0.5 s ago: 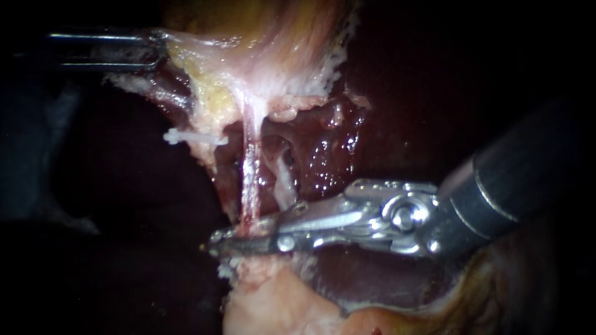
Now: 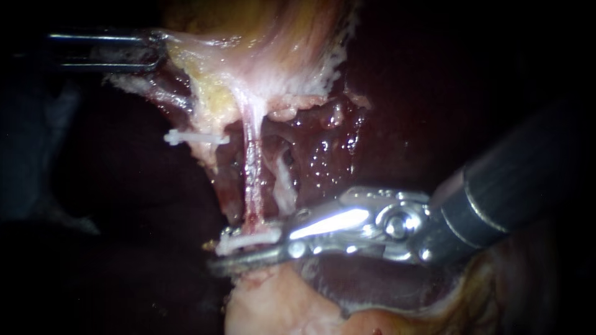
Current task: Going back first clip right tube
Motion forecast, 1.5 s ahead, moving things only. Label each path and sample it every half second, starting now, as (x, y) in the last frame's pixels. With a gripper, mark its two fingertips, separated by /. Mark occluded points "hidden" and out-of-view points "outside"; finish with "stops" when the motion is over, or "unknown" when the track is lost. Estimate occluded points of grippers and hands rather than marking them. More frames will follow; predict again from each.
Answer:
white surgical clip: (248, 241) (257, 221) stops
left gripper: (166, 38)/(162, 64) (165, 38)/(161, 64) (165, 39)/(161, 65) (175, 45)/(171, 70)
right gripper: (223, 234)/(210, 267) (239, 206)/(224, 254) (310, 180)/(304, 236) (341, 165)/(337, 222)

